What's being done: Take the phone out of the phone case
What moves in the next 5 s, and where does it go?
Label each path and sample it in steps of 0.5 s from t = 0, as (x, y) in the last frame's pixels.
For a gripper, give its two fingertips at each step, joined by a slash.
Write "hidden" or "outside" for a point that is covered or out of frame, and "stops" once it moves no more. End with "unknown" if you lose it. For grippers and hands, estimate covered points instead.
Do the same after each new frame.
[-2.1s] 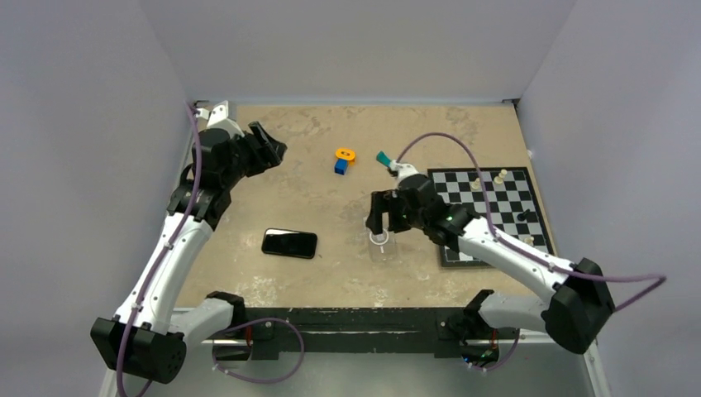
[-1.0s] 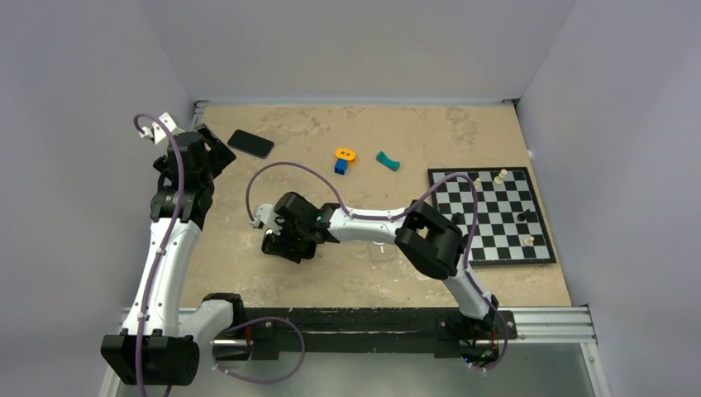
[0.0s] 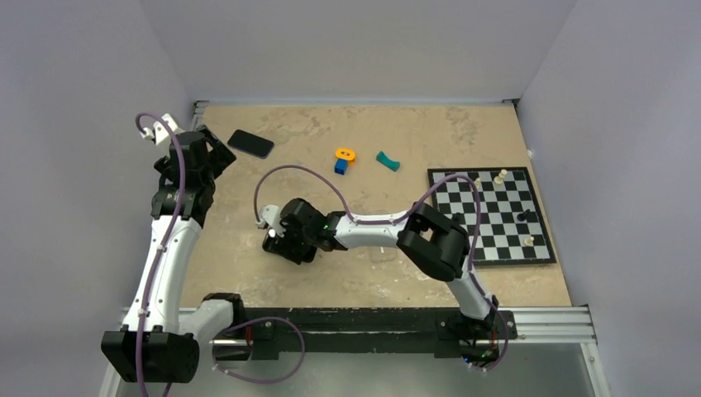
black smartphone in a case: (289, 246) (306, 235) (316, 217) (316, 210) (308, 217) (312, 220) (320, 224) (324, 225) (322, 219) (318, 206) (318, 207)
robot's left gripper: (194, 171)/(221, 150) (207, 171)/(233, 152) (254, 168)/(274, 153) (296, 205)/(310, 194) (296, 201)/(301, 195) (300, 206)/(301, 205) (313, 209)/(314, 208) (319, 206)/(319, 207) (301, 226)/(307, 225) (307, 230)/(309, 230) (310, 229)/(311, 229)
robot's right gripper: (288, 255)/(296, 232) (306, 247)/(321, 229) (312, 220)/(330, 210) (307, 211)/(324, 203) (298, 219)/(314, 211) (302, 226)/(319, 216) (327, 242)/(332, 230) (320, 238)/(320, 237) (317, 226)/(317, 226) (309, 215)/(309, 216) (313, 210)/(313, 210)

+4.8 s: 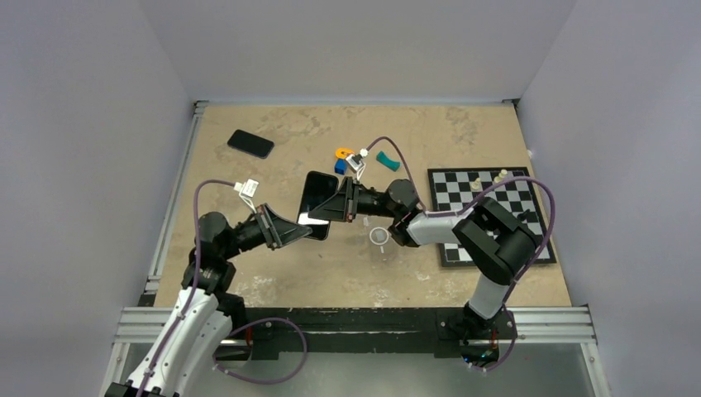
robot's right gripper: (309, 213)/(309, 213) (326, 194)/(327, 193) (322, 188)/(322, 187) (320, 188)/(320, 188) (322, 186)/(322, 186) (323, 184)/(322, 185) (320, 178)/(319, 179) (320, 181)/(319, 181) (315, 180)/(314, 181) (302, 177)/(301, 179) (298, 179)/(296, 181)

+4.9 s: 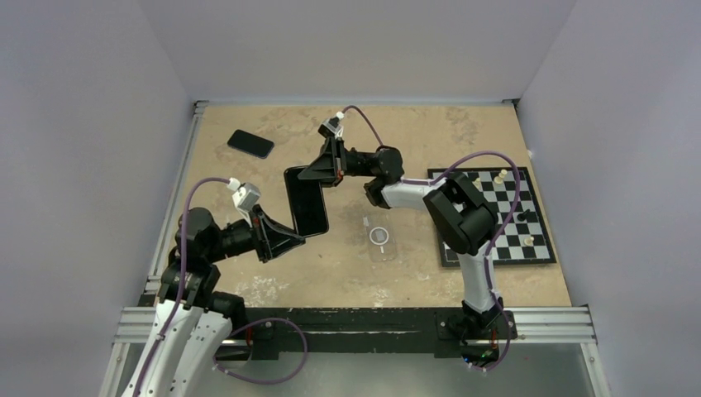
black smartphone in a case: (306, 202) (307, 203) (310, 201) (310, 206) (313, 197) (312, 190) (312, 188) (312, 188) (310, 187) (310, 182) (308, 179)
robot's left gripper: (302, 234)/(304, 236) (302, 236)/(303, 238) (308, 236)/(309, 237) (304, 225)/(305, 226) (304, 225)/(308, 232) (305, 220)/(306, 227) (307, 218)/(308, 224) (306, 217)/(307, 223) (304, 217)/(305, 220) (301, 215)/(303, 215) (308, 211)/(309, 211)
robot's right gripper: (298, 179)/(296, 180) (299, 181)/(298, 183) (298, 178)/(297, 181) (296, 181)/(295, 184) (303, 170)/(301, 173) (301, 164)/(300, 166) (301, 162)/(300, 164) (300, 162)/(299, 165) (299, 161)/(297, 163) (301, 154)/(299, 156) (296, 148)/(294, 150)

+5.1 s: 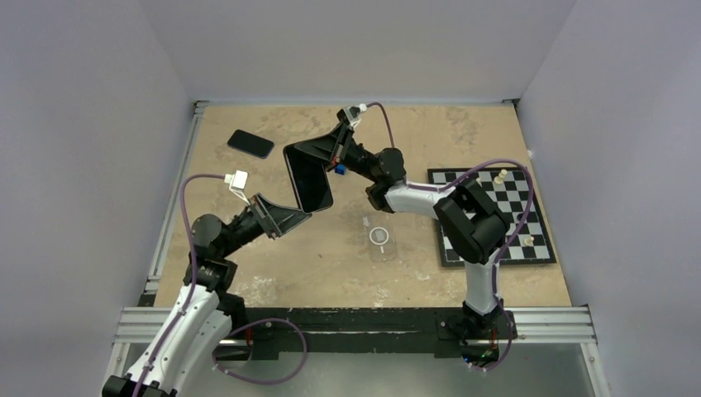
black smartphone in a case: (308, 178) (305, 173) (302, 168) (300, 166) (300, 168) (301, 169) (295, 167) (312, 187) (325, 180) stops
robot's left gripper: (308, 210)/(309, 210) (308, 203)/(309, 202) (296, 193)/(297, 192) (290, 191)/(291, 191) (308, 199)/(311, 198) (311, 190)/(312, 190) (296, 182)/(298, 182) (298, 223)/(307, 222) (310, 223)/(313, 221) (320, 210)/(321, 206) (317, 211)/(319, 208)
robot's right gripper: (294, 147)/(292, 149) (290, 147)/(289, 148) (292, 139)/(291, 142) (293, 135)/(290, 140) (294, 142)/(291, 146) (290, 135)/(287, 140) (285, 130)/(282, 135) (300, 152)/(297, 157) (309, 145)/(307, 148) (305, 144)/(304, 146) (301, 149)/(300, 152)

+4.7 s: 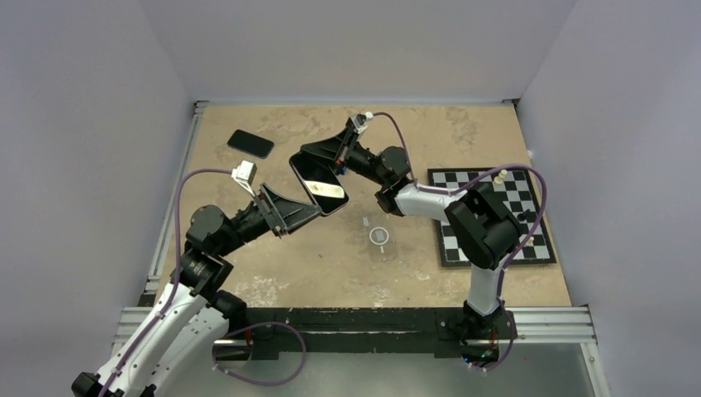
black smartphone in a case: (319, 183) (320, 182) (321, 183) (320, 183) (321, 186) (324, 194) (328, 197) (329, 197) (330, 199) (330, 213) (329, 223)
robot's left gripper: (319, 210)/(320, 206) (314, 211)/(318, 208) (315, 212)/(320, 210) (317, 212)/(321, 210) (317, 209)/(321, 208) (296, 203)/(304, 200) (297, 194)/(306, 192) (294, 191)/(301, 189) (304, 180)/(305, 179) (308, 190)/(309, 190) (313, 199)/(314, 199)
robot's right gripper: (302, 148)/(301, 150) (302, 146)/(301, 149) (303, 145)/(302, 147) (301, 148)/(300, 150) (299, 148)/(299, 151) (298, 164)/(298, 165) (302, 164)/(302, 165) (301, 166)/(301, 167) (302, 167)/(302, 168) (317, 194)/(318, 193) (326, 202)/(324, 199)

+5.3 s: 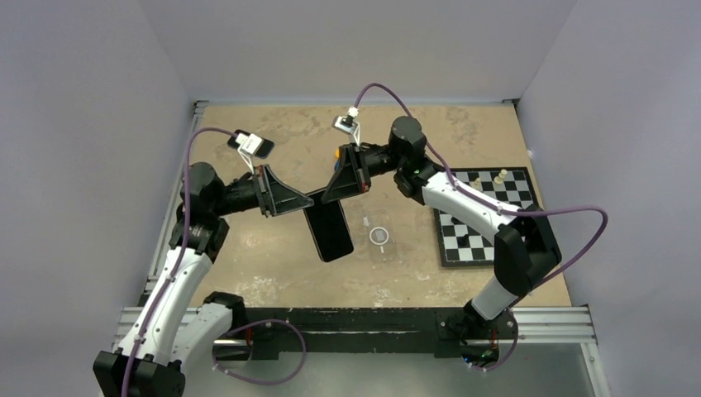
black smartphone in a case: (329, 225) (310, 195) (305, 178) (305, 178) (305, 174) (303, 178) (297, 188) (301, 191) (294, 191) (273, 179) (269, 177)
robot's left gripper: (312, 199)/(313, 200) (290, 206)/(297, 206) (294, 216)/(299, 212) (293, 209)/(297, 203) (291, 205)/(295, 198) (294, 201)/(294, 196) (293, 198)/(293, 196) (308, 210)/(309, 208) (303, 204)/(303, 204) (288, 187)/(287, 186) (284, 185)/(284, 184)
robot's right gripper: (321, 200)/(321, 199) (313, 170)/(312, 171) (312, 156)/(312, 157) (312, 156)/(312, 157) (313, 152)/(312, 154) (311, 154)/(311, 155) (304, 168)/(304, 169) (304, 172)/(304, 172) (306, 192)/(305, 191) (314, 199)/(310, 200) (301, 194)/(300, 194)

